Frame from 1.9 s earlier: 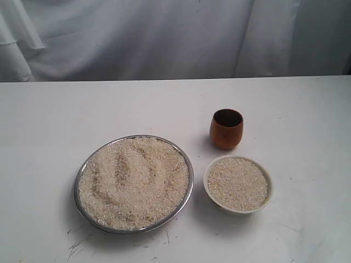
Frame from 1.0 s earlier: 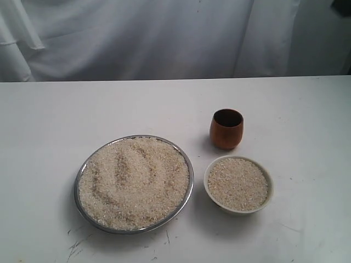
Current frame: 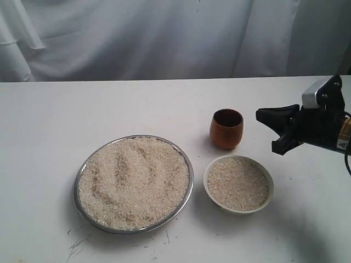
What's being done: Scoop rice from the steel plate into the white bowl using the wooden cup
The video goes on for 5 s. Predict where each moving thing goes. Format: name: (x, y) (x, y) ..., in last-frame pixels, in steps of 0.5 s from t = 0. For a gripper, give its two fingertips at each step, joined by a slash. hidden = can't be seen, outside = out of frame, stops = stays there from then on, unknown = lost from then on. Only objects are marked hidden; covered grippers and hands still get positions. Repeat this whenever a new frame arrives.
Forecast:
brown wooden cup: (227, 129) (227, 129) (227, 129) (227, 129) (227, 129) (227, 129) (227, 128) (233, 98) (222, 55) hidden hidden
robot's right gripper: (258, 114)/(258, 114) (245, 131)/(270, 104) (261, 132)/(271, 106) (245, 140)/(251, 113) (222, 145)/(230, 118) (214, 143)/(224, 117) (214, 138)/(222, 120) (215, 122)/(226, 107) (203, 70)/(221, 46) (177, 67)/(191, 31) (205, 53)/(222, 17)

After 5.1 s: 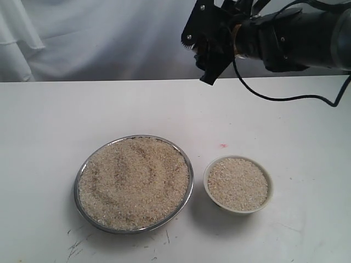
brown wooden cup: hidden (180, 83) (165, 111) (148, 124) (137, 141) (135, 150) hidden hidden hidden hidden (252, 126)
robot's right gripper: (199, 57)/(215, 21) (186, 96)/(178, 60) (175, 121)/(151, 96) (159, 133)/(131, 111) (149, 148)/(120, 129) (145, 165)/(118, 144) (139, 175)/(121, 145) (131, 177)/(126, 142) (133, 158)/(134, 122) (166, 151)/(168, 111) (238, 142)/(237, 99)

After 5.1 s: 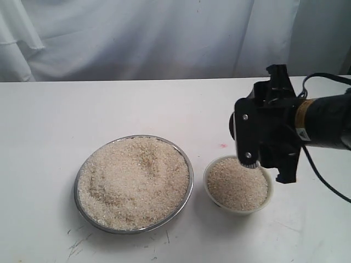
brown wooden cup: (252, 126) (257, 135) (253, 138) (253, 135) (250, 129) (252, 125) (251, 121) (251, 117) (236, 111) (189, 104) (158, 118)
robot's right gripper: (252, 144)/(249, 101) (262, 150)/(248, 110) (260, 152)/(239, 118) (266, 146)/(236, 118) (262, 138)/(229, 116) (263, 132)/(228, 113) (265, 125)/(227, 109) (265, 120)/(225, 107) (244, 125)/(225, 90) (180, 114)/(168, 78) (175, 131)/(147, 109)

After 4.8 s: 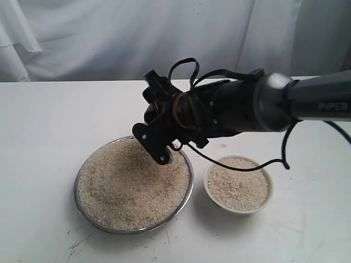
brown wooden cup: (164, 111) (149, 128) (136, 146) (129, 157) hidden hidden (128, 159) (175, 125) (225, 128) (245, 136) (248, 133)
robot's right gripper: (175, 124)/(153, 97) (162, 133)/(131, 116) (147, 154)/(114, 140) (145, 176)/(111, 162) (142, 198)/(111, 177) (137, 206)/(114, 177) (134, 179)/(121, 146) (188, 142)/(173, 107) (244, 149)/(225, 115) (261, 156)/(237, 125) (263, 148)/(234, 121)

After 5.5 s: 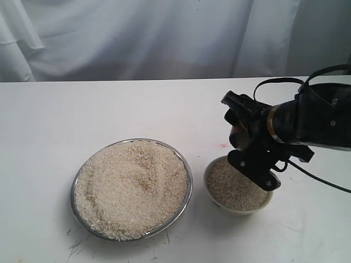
brown wooden cup: (251, 129) (248, 125) (248, 122) (248, 115) (246, 108) (237, 119) (269, 63) (268, 67) (255, 91) (246, 110) (243, 120)
robot's right gripper: (265, 139)/(233, 116) (263, 133)/(229, 113) (263, 128)/(226, 111) (266, 120)/(227, 106) (262, 109)/(221, 101) (255, 125)/(219, 105) (249, 80)/(272, 45) (244, 81)/(270, 63) (232, 101)/(252, 84) (229, 120)/(246, 104) (223, 136)/(239, 119)

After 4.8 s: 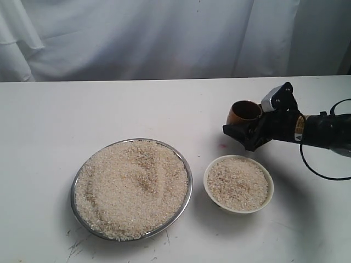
brown wooden cup: (244, 120) (242, 120) (240, 121) (238, 121) (234, 127) (233, 132) stops
robot's right gripper: (225, 129)/(241, 113) (220, 138)/(236, 120) (221, 133)/(238, 115) (221, 130)/(239, 113) (216, 136)/(232, 116) (213, 121)/(233, 97) (257, 45)/(265, 36) outside outside outside outside

